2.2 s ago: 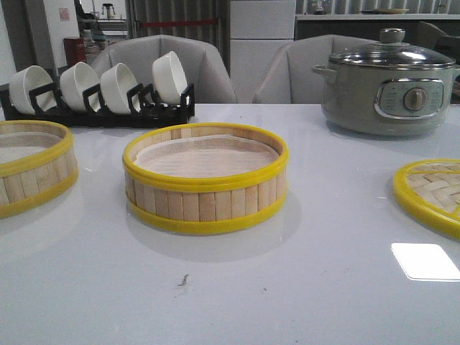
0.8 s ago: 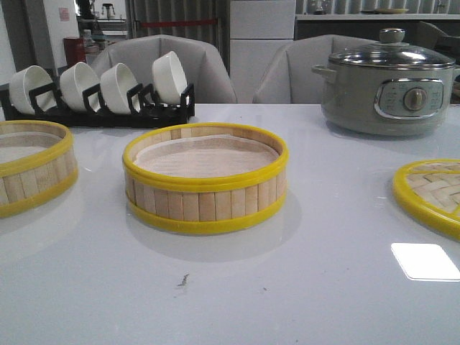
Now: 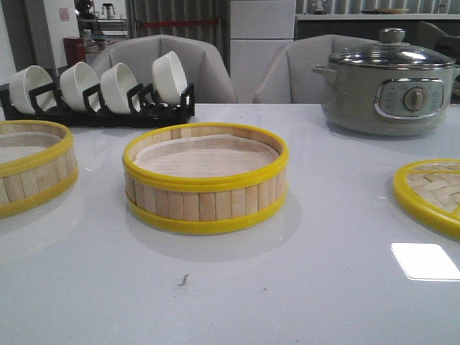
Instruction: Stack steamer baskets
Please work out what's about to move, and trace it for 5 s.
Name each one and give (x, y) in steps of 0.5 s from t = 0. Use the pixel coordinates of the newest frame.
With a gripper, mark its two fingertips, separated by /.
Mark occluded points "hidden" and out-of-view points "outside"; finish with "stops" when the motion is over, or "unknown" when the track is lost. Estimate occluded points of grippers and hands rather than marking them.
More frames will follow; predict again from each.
robot's left gripper: outside outside outside outside outside outside outside outside outside outside outside/(1, 118)

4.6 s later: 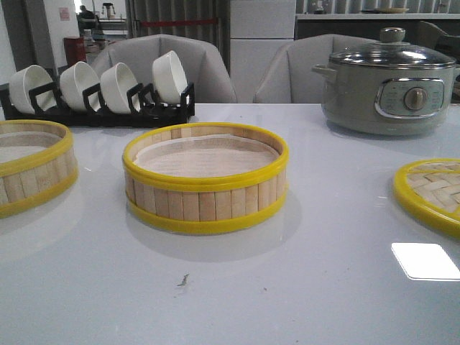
bamboo steamer basket with yellow rims: (0, 167) (0, 167) (0, 167) (0, 167) (0, 167) (0, 167) (2, 169) (13, 152) (37, 109) (160, 90) (195, 125)
robot's left gripper: outside outside/(16, 122) (63, 132)/(99, 130) (68, 143)/(104, 142) (72, 167)/(107, 166) (76, 180)/(108, 179) (83, 185)/(105, 184) (90, 185)/(99, 185) (113, 101)/(122, 101) (231, 85)/(241, 85) (275, 131)/(286, 133)

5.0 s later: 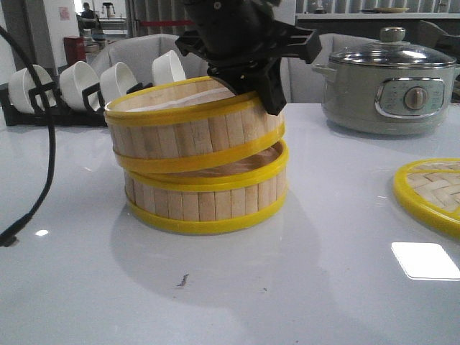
bamboo steamer basket with yellow rims: (195, 125) (200, 132) (204, 135) stops
robot's left gripper: (275, 131)/(286, 133) (280, 145)/(291, 148) (286, 156)/(297, 158) (280, 154)/(308, 159) (273, 46)/(289, 46) outside outside outside stops

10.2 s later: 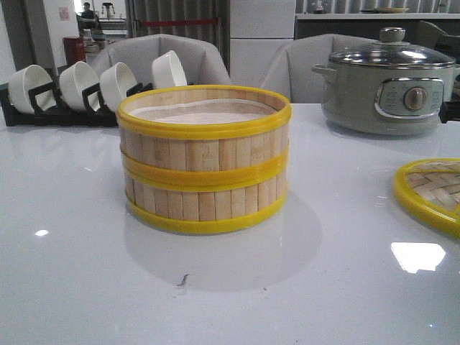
woven steamer lid with yellow rim: (459, 198) (459, 196) (415, 115) (320, 70) (234, 79) (212, 92) (205, 95) (205, 97) stops
robot's right gripper: outside outside outside (337, 3)/(357, 5) (250, 38)/(268, 39) (227, 50)/(244, 52) (221, 56)/(239, 57) (218, 58)/(235, 59) (215, 58)/(232, 59) (211, 58)/(233, 59) (210, 26)/(235, 29)

